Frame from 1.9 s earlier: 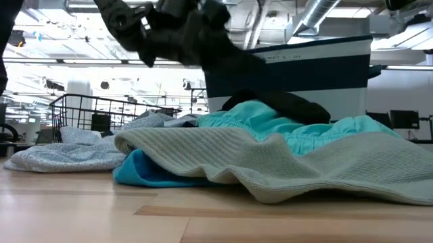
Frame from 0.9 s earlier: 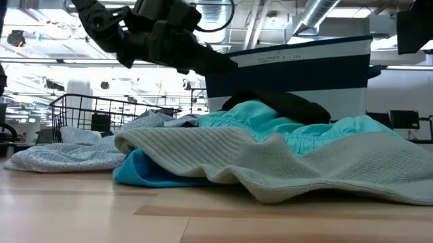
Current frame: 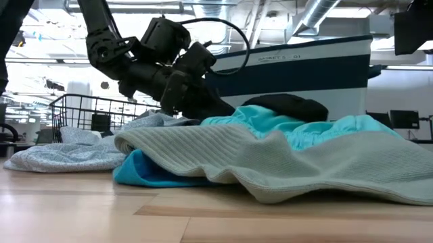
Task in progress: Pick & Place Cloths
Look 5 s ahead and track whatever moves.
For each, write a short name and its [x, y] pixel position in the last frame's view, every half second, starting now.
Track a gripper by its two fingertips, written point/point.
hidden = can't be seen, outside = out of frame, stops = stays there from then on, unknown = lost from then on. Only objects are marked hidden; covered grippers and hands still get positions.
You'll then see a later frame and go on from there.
black sock: [277, 111] [223, 78] [206, 58] [194, 51] [186, 46] [181, 42] [179, 44] [178, 44] [171, 41] [180, 42] [256, 30]
turquoise shorts: [294, 133] [286, 111] [273, 103] [272, 114] [275, 118] stops
robot's left gripper: [243, 118]/[242, 118] [238, 50]/[238, 50] [227, 13]/[227, 13] outside outside outside outside outside outside outside outside
robot's right gripper: outside/[399, 53] [357, 5]/[373, 54] [272, 61]/[294, 76] [255, 150]/[278, 152] [251, 57]/[268, 78] outside outside/[214, 16] outside/[198, 25] outside/[177, 19] [178, 6]/[178, 6] outside

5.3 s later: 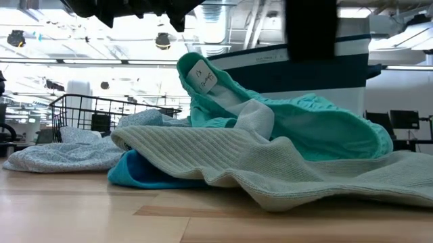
turquoise shorts: [275, 118] [275, 118] [275, 118] [275, 118] [275, 118] [275, 118] [275, 119] [275, 120] [273, 116] [269, 103] [275, 120]
robot's left gripper: outside outside outside outside [204, 24]/[198, 11] [201, 64]/[200, 48] [211, 92]/[212, 71] [210, 117]/[213, 103] [212, 100]/[212, 100] outside outside
robot's right gripper: outside outside outside outside outside outside outside outside outside outside [388, 64]/[407, 83]

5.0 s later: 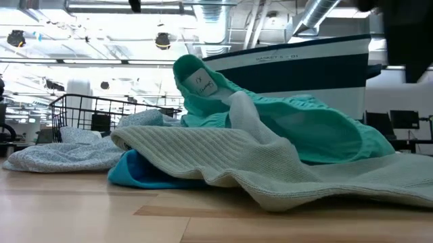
turquoise shorts: [275, 120] [275, 120] [275, 120] [275, 120] [275, 120] [279, 122] [282, 124] [276, 104] [218, 61] [114, 41] [66, 27]
robot's left gripper: outside outside [197, 36]/outside [173, 78]/[185, 47] [168, 82]/[184, 51] [195, 92]/[213, 55] [200, 122]/[220, 91] [230, 59]/[230, 58] outside outside outside
robot's right gripper: [388, 64]/[407, 83] [392, 64]/[403, 85] outside/[432, 80] outside outside outside outside [428, 22]/[421, 62] outside/[343, 20] outside/[293, 27] outside/[282, 26]

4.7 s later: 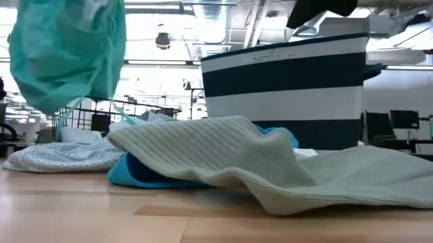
turquoise shorts: [69, 41] [71, 28] [90, 35] [107, 53] [105, 76] [103, 99] [96, 111] [95, 112] [95, 110] stops
robot's left gripper: outside outside outside outside [151, 15]/[151, 15] [135, 61]/[135, 61] [125, 109]/[125, 109] [126, 120]/[127, 119] [128, 91]/[138, 80] [137, 48]/[139, 46] [116, 91]/[116, 91]
robot's right gripper: outside/[287, 27] outside/[280, 26] outside/[282, 23] outside/[282, 24] outside/[282, 24] outside/[282, 31] [264, 4]/[280, 39] [265, 4]/[280, 39] [265, 4]/[280, 39] [263, 6]/[278, 40] [262, 7]/[277, 41]

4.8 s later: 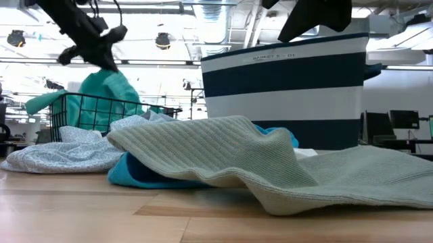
robot's left gripper: [117, 73]/[117, 73] [113, 114]/[113, 114] [121, 135]/[121, 135] [143, 107]/[143, 107] [139, 66]/[139, 66] [137, 70]/[140, 66] [133, 82]/[144, 67] [128, 70]/[136, 49] [103, 89]/[116, 76] [88, 77]/[98, 72] [121, 80]/[121, 80]
robot's right gripper: [263, 6]/[278, 40] [260, 8]/[276, 41] [259, 7]/[275, 40] [259, 7]/[274, 40] [256, 8]/[272, 40] [252, 10]/[269, 41] [253, 10]/[269, 41] [255, 13]/[271, 43] [257, 15]/[272, 44] [255, 17]/[270, 45] [246, 19]/[263, 46]

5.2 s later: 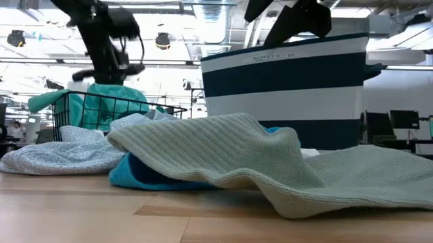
robot's left gripper: [121, 102]/[121, 102] [132, 143]/[132, 143] [133, 136]/[133, 136] [141, 72]/[142, 72] [141, 30]/[141, 30] [156, 9]/[156, 9] [170, 38]/[170, 38] outside outside outside [205, 12]/[208, 8]
robot's right gripper: [246, 19]/[263, 46] [242, 28]/[260, 51] [241, 27]/[259, 51] [241, 26]/[259, 50] [243, 23]/[260, 49] [267, 11]/[277, 48] outside/[399, 49] outside outside outside outside

